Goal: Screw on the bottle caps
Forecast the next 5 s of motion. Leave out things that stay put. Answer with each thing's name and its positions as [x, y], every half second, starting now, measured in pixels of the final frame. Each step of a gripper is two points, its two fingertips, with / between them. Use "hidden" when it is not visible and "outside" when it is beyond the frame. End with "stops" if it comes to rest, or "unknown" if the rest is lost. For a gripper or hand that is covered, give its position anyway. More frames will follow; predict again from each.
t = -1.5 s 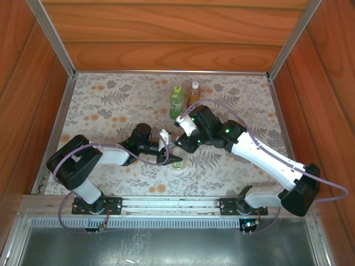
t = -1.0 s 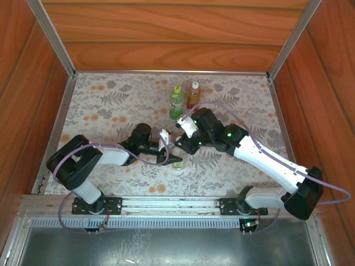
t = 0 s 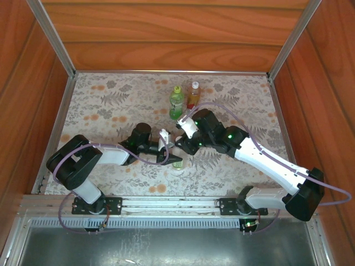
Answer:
robot's right gripper: [175, 145]/[181, 138] [176, 150]/[184, 140] [179, 148]/[189, 139] [178, 143]/[187, 136] [180, 140]/[187, 135] [180, 140]/[186, 137] [182, 142]/[184, 140] [184, 152]/[192, 144] [178, 146]/[182, 136] [177, 145]/[179, 141] [178, 145]/[180, 143]

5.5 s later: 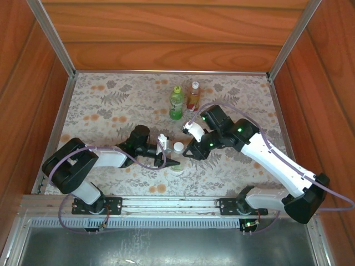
clear bottle with green label: [177, 159] [177, 159] [177, 160] [177, 160] [177, 160] [176, 160] [175, 160] [174, 160] [174, 160] [173, 158] [171, 154]
robot's left gripper: [180, 150]/[179, 163] [180, 151]/[179, 163] [180, 151]/[179, 164] [180, 151]/[179, 164] [180, 151]/[178, 164] [177, 147]/[178, 159] [174, 142]/[177, 154] [177, 150]/[176, 163] [177, 152]/[176, 165] [176, 149]/[176, 162] [173, 142]/[176, 154]
robot's right gripper: [184, 155]/[188, 148] [179, 152]/[181, 139] [178, 154]/[178, 143] [177, 153]/[177, 145] [177, 153]/[177, 146] [175, 149]/[177, 141] [173, 140]/[181, 137] [179, 155]/[183, 140] [175, 155]/[176, 145] [175, 150]/[177, 143] [179, 139]/[186, 137]

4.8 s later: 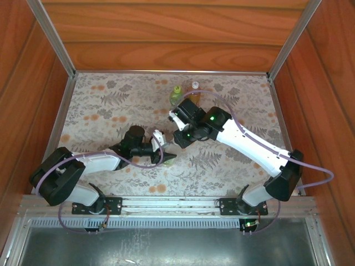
clear bottle with green label: [171, 153] [171, 155] [170, 159] [170, 159] [169, 158] [168, 155] [169, 149] [166, 152] [166, 158] [166, 156] [167, 151]
white bottle cap: [177, 140] [180, 144] [178, 147] [177, 148] [177, 147] [176, 144] [178, 139] [175, 141] [175, 147] [175, 145] [177, 140]
robot's left gripper: [173, 143]/[176, 155] [175, 146]/[176, 158] [176, 152]/[174, 164] [176, 152]/[174, 165] [176, 148]/[174, 167] [176, 149]/[175, 160] [173, 140]/[176, 151] [176, 149]/[175, 160] [176, 154]/[173, 166] [176, 154]/[173, 165] [176, 144]/[176, 156]
robot's right gripper: [176, 141]/[183, 137] [178, 141]/[189, 133] [177, 154]/[180, 140] [176, 152]/[177, 145] [176, 151]/[178, 143] [174, 147]/[178, 140] [176, 138]/[183, 137] [176, 147]/[182, 136] [171, 152]/[173, 142] [171, 152]/[172, 143] [173, 140]/[178, 135]

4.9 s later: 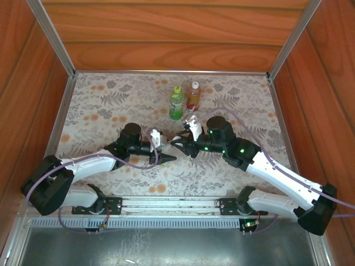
clear bottle with green label: [167, 152] [167, 146] [167, 146] [172, 144] [193, 132] [204, 117] [216, 103] stops
white bottle cap: [177, 141] [176, 134] [176, 134] [181, 132] [202, 121] [212, 106] [222, 91] stops
robot's left gripper: [176, 145]/[176, 157] [176, 140]/[176, 151] [178, 143]/[176, 154] [178, 140]/[176, 155] [172, 134]/[175, 153] [172, 134]/[176, 154] [170, 132]/[175, 151] [168, 132]/[174, 151] [167, 131]/[174, 151] [151, 122]/[163, 139] [129, 118]/[147, 130]
robot's right gripper: [172, 142]/[177, 136] [174, 142]/[184, 132] [169, 141]/[176, 131] [170, 138]/[175, 131] [198, 123]/[205, 119] [213, 105]/[221, 103] [216, 92]/[223, 91] [213, 93]/[224, 90] [214, 88]/[231, 84] [220, 109]/[238, 105] [216, 121]/[234, 117]

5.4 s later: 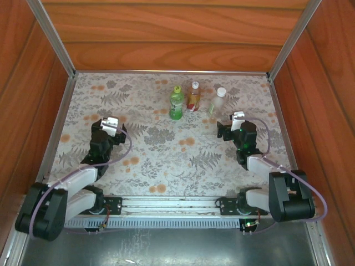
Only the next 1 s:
robot's left gripper: [103, 119]/[123, 124] [95, 118]/[116, 120] [90, 116]/[109, 115]
robot's right gripper: [218, 122]/[236, 120] [224, 121]/[242, 120] [224, 117]/[242, 116]

